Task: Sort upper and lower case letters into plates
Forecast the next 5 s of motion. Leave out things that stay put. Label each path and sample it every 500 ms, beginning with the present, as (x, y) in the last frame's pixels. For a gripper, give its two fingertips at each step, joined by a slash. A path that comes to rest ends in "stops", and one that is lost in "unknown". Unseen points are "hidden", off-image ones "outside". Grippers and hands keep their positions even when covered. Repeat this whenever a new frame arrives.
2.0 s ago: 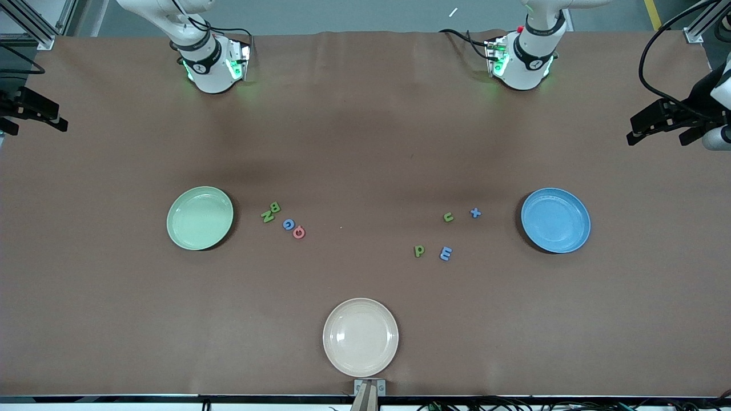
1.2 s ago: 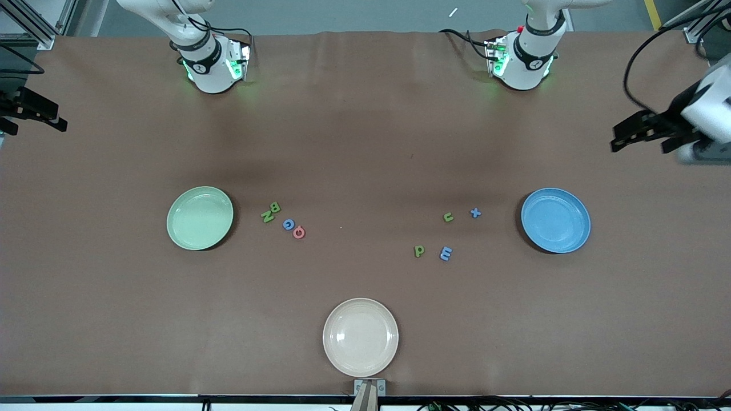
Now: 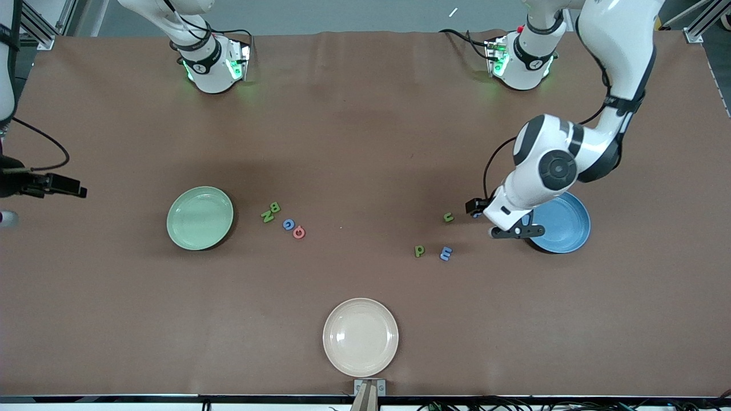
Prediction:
green letter N: (267, 217) (267, 217) (267, 217) (267, 217) (267, 217) (267, 217) (267, 217) (267, 217) (259, 216) (234, 214) (208, 211)
blue letter x: (475, 212) hidden hidden hidden hidden hidden hidden hidden hidden hidden (568, 215)
robot's left gripper: (472, 213)/(503, 212) (458, 224)/(488, 222) (462, 216)/(486, 216) (467, 217)/(481, 217) (471, 217)/(479, 217) (508, 214)/(517, 214) (551, 213)/(560, 214) (566, 218)/(575, 219) (567, 217)/(576, 219) (556, 219)/(579, 225) (515, 228)/(548, 233)
robot's right gripper: (48, 195)/(86, 195) (119, 226)/(149, 228) (203, 223)/(233, 228) (239, 212)/(264, 224) (245, 208)/(265, 227) (258, 202)/(274, 222) (259, 207)/(272, 224) (261, 209)/(272, 224) (264, 214)/(270, 221) (241, 215)/(247, 223) (189, 211)/(196, 217)

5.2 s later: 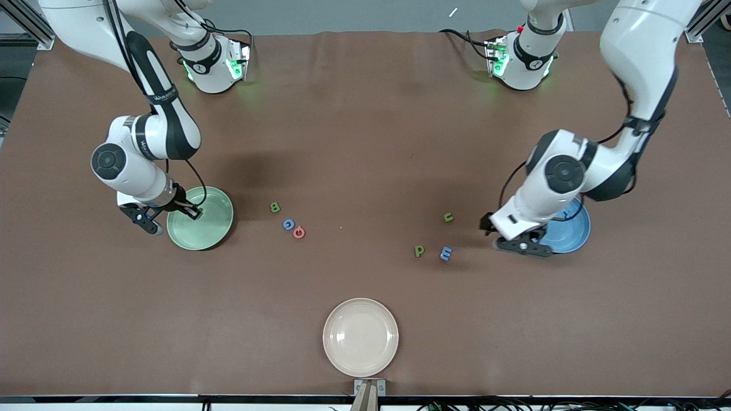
green letter B: (275, 208) (275, 208) (275, 208) (275, 208) (275, 208) (275, 208) (275, 208) (251, 211) (205, 215) (186, 218) (191, 217)
robot's left gripper: (486, 234)/(519, 240) (448, 247)/(479, 257) (441, 249)/(467, 260) (436, 248)/(455, 256) (437, 250)/(451, 256) (443, 254)/(451, 258) (474, 257)/(482, 261) (529, 231)/(538, 235) (557, 217)/(565, 220) (550, 208)/(558, 211) (546, 205)/(562, 212)
robot's right gripper: (192, 209)/(200, 215) (199, 205)/(206, 211) (196, 202)/(212, 213) (226, 197)/(250, 213) (259, 194)/(278, 212) (270, 196)/(285, 210) (275, 202)/(282, 209) (268, 202)/(275, 209) (203, 212)/(212, 217) (187, 214)/(196, 218) (187, 213)/(196, 217)

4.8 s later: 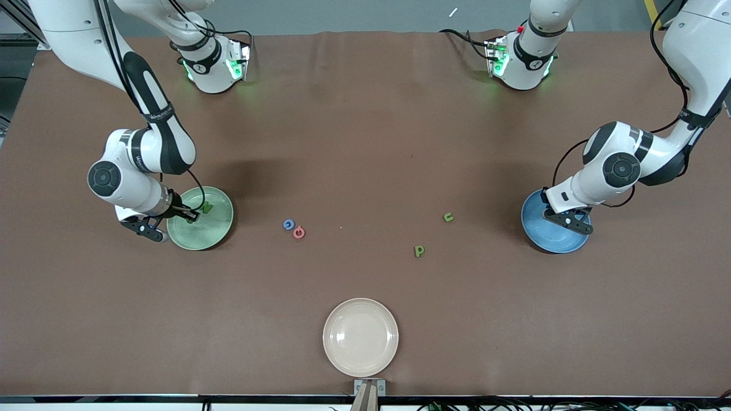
robot's left gripper: (549, 207)/(558, 210) (538, 205)/(566, 217) (510, 210)/(542, 217) (456, 211)/(485, 203) (435, 225)/(462, 214) (436, 228)/(458, 218) (438, 223)/(456, 216) (441, 222)/(450, 218) (459, 226)/(467, 223) (529, 214)/(538, 212) (543, 210)/(552, 210)
robot's right gripper: (188, 213)/(197, 217) (187, 213)/(196, 217) (184, 211)/(199, 218) (183, 207)/(208, 219) (229, 205)/(254, 219) (259, 210)/(281, 225) (269, 217)/(290, 233) (270, 218)/(290, 233) (278, 215)/(296, 229) (283, 220)/(292, 227) (263, 220)/(272, 226)

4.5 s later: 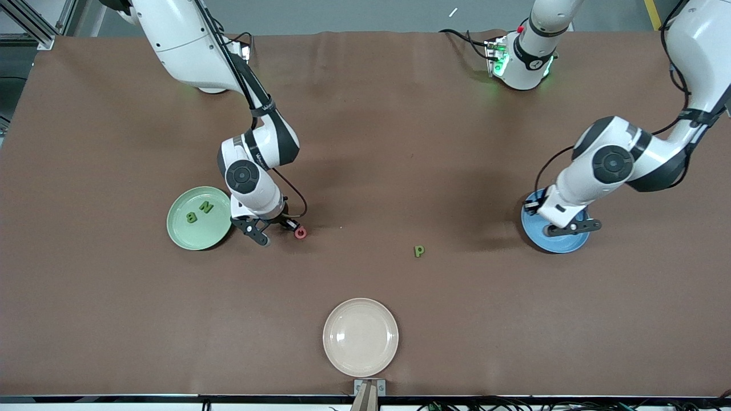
blue letter G: (289, 225) hidden hidden hidden hidden hidden hidden hidden hidden hidden (220, 212)
robot's left gripper: (533, 213)/(542, 211) (542, 210)/(551, 210) (536, 210)/(545, 210) (534, 211)/(543, 210) (530, 213)/(551, 212) (511, 221)/(543, 221) (452, 222)/(484, 224) (414, 231)/(445, 230) (404, 246)/(434, 243) (406, 250)/(431, 248) (410, 251)/(427, 249)
robot's right gripper: (283, 220)/(292, 227) (259, 220)/(268, 226) (218, 212)/(228, 217) (213, 208)/(222, 213) (213, 209)/(222, 214) (214, 209)/(223, 213) (212, 208)/(225, 216) (205, 206)/(231, 219) (229, 207)/(257, 219) (260, 214)/(287, 226) (275, 218)/(301, 228)

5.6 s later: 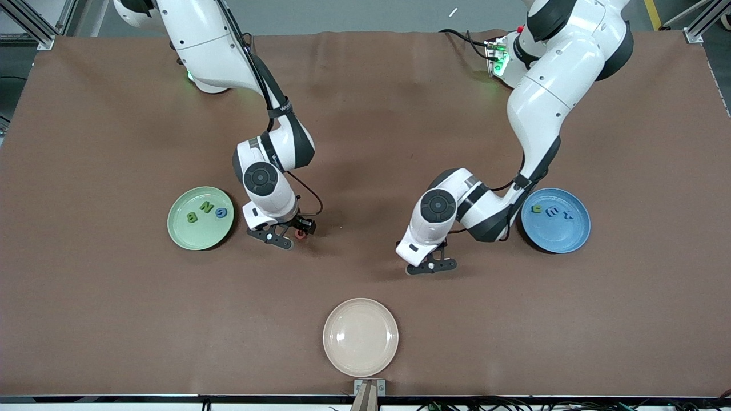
red letter Q: (300, 233) (300, 233) (300, 233) (300, 233) (299, 234) (296, 235) (294, 236) hidden (205, 226) stops
robot's left gripper: (413, 254)/(422, 253) (442, 256)/(451, 254) (517, 237)/(527, 238) (548, 235)/(558, 236) (555, 233)/(564, 235) (552, 232)/(561, 234) (551, 231)/(561, 233) (557, 225)/(589, 232) (595, 210)/(631, 215) stops
robot's right gripper: (286, 223)/(308, 231) (289, 224)/(310, 232) (291, 226)/(310, 233) (292, 227)/(310, 234) (293, 227)/(309, 234) (296, 229)/(306, 233) (290, 231)/(300, 235) (242, 230)/(253, 233) (205, 221)/(216, 223) (193, 224)/(204, 226) (195, 225)/(206, 227)

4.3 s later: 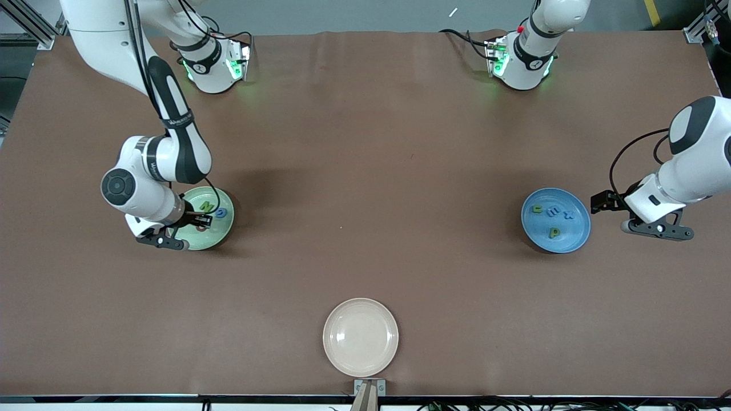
robot's left gripper: (595, 211)/(630, 216) (595, 212)/(630, 217) (593, 212)/(629, 217) (574, 221)/(607, 223) (592, 214)/(629, 216) (615, 204)/(655, 203) (632, 194)/(675, 192) (651, 185)/(696, 183) (654, 174)/(700, 173) (654, 153)/(703, 152) (656, 150)/(706, 150)
robot's right gripper: (198, 223)/(208, 225) (194, 225)/(205, 227) (196, 225)/(207, 227) (197, 225)/(210, 228) (185, 223)/(214, 228) (142, 219)/(175, 221) (85, 210)/(125, 212) (54, 189)/(95, 191) (55, 187)/(97, 187) (67, 185)/(107, 184) (71, 183)/(111, 182)

